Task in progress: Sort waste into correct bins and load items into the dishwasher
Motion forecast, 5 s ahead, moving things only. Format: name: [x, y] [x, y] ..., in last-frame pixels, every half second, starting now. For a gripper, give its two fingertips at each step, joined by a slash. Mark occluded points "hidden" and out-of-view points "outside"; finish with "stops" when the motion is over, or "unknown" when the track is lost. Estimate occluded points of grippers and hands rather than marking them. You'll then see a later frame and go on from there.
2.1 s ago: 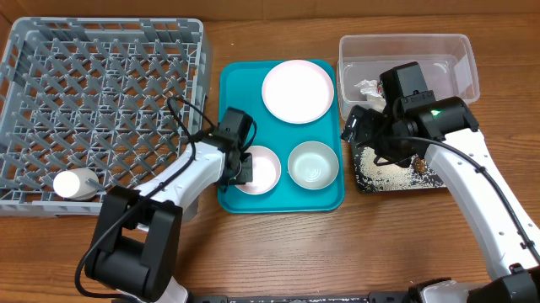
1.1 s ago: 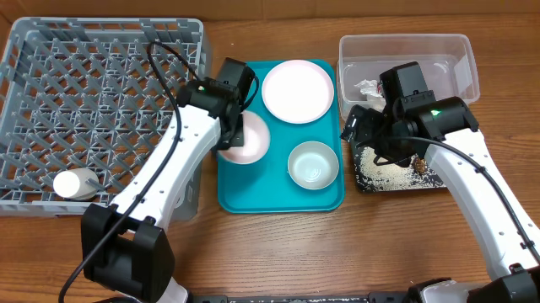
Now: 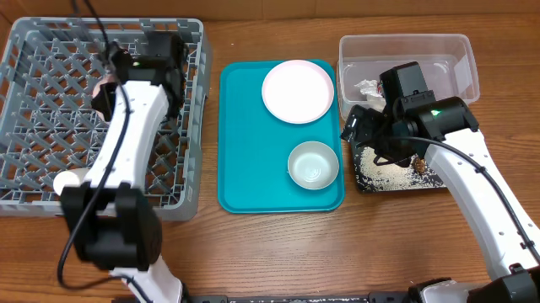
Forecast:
small pink bowl: [110, 98] [112, 101] [115, 100] [120, 100] [131, 107] [139, 119] [142, 124] [142, 124] [147, 125] [154, 126] [154, 126]
pale grey bowl: [313, 165] [313, 165] [313, 165] [313, 165] [313, 165] [313, 165] [313, 165] [313, 165] [312, 164] [310, 163] [291, 149]
robot's left gripper: [96, 106]/[96, 106] [97, 104]/[97, 104] [99, 103]/[99, 103] [103, 104]/[110, 105] [114, 107]/[126, 111] [131, 118]/[145, 122] [154, 111]/[176, 116] [228, 103]/[270, 103] [277, 157]/[301, 159] [283, 163]/[289, 163] [272, 151]/[272, 151]

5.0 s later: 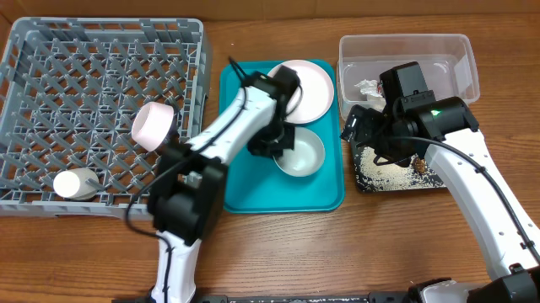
pale grey bowl: [299, 151] [183, 108] hidden hidden hidden [35, 99] [55, 108] [67, 115] [70, 112] stops
robot's left gripper: [275, 155]/[275, 155] [143, 114]/[143, 114] [60, 123]/[60, 123] [20, 129]/[20, 129] [34, 123]/[34, 123] [21, 109]/[21, 109] [42, 108]/[42, 108] [58, 109]/[58, 109] [56, 99]/[56, 99] stops

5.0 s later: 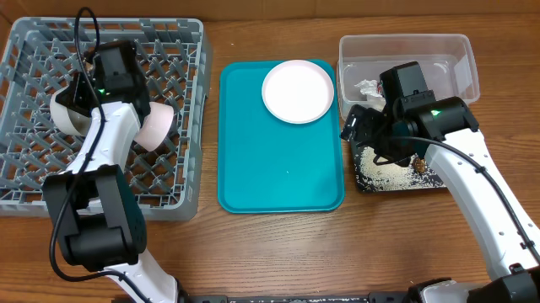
pale grey bowl: [71, 112] [79, 109] [82, 108] [81, 111] [80, 111] [78, 112] [76, 114] [78, 116] [80, 118] [92, 120] [106, 123]
robot's left gripper: [59, 100]/[59, 100] [70, 96]/[70, 96] [77, 92]/[77, 92] [76, 95]/[76, 95] [72, 95]/[72, 95] [68, 97]/[68, 97] [64, 90]/[64, 90] [60, 100]/[60, 100] [69, 100]/[69, 100] [77, 86]/[97, 104] [93, 77]/[118, 97]

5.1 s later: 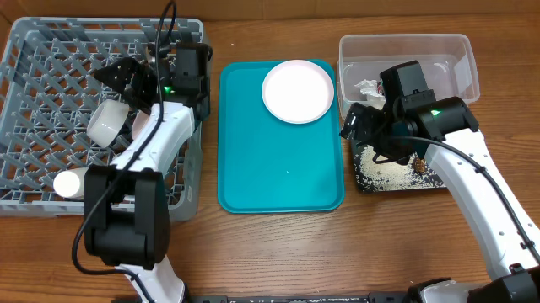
pink plate: [298, 92] [298, 92] [298, 92] [298, 92] [298, 92] [298, 92] [297, 94] [294, 100] [273, 93] [214, 62] [159, 50]
robot's left gripper: [95, 75]/[120, 95] [24, 80]/[65, 63] [98, 46]/[153, 28] [204, 86]/[257, 92] [225, 110]/[272, 109] [246, 100]/[277, 94] [258, 113]/[280, 108] [266, 122]/[266, 122] [237, 84]/[237, 84] [149, 59]/[149, 59] [122, 48]/[122, 48]

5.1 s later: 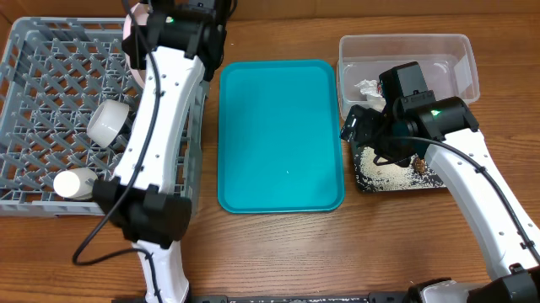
small pink bowl: hidden [154, 126] [147, 131] [145, 134] stops
pink plate: [144, 47] [161, 54] [169, 84] [170, 91] stops
robot's left gripper: [128, 49]/[128, 49] [147, 53]/[147, 53] [137, 54]/[161, 58] [109, 52]/[161, 48] [110, 75]/[172, 66] [86, 130]/[156, 118] [86, 135]/[157, 123] [93, 133]/[162, 121] [100, 127]/[168, 115] [104, 123]/[171, 111] [104, 123]/[171, 111]
robot's right gripper: [344, 132]/[381, 155] [344, 132]/[381, 155] [345, 134]/[382, 156] [345, 134]/[382, 156] [345, 134]/[382, 156] [363, 108]/[406, 124] [413, 111]/[462, 126] [409, 122]/[459, 139] [450, 120]/[495, 144] [440, 150]/[483, 166] [428, 158]/[469, 169]

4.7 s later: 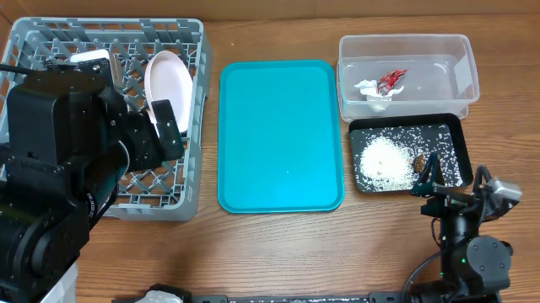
robot's left gripper: [104, 123]/[171, 111] [104, 123]/[171, 111] [104, 123]/[171, 111] [104, 123]/[171, 111] [104, 120]/[171, 108] [128, 63]/[188, 50] [120, 120]/[173, 110] [126, 170]/[173, 163] [144, 173]/[186, 168] [151, 181]/[192, 174] [151, 181]/[192, 174]
robot's right gripper: [433, 155]/[475, 169] [426, 159]/[466, 169] [418, 163]/[457, 175] stops

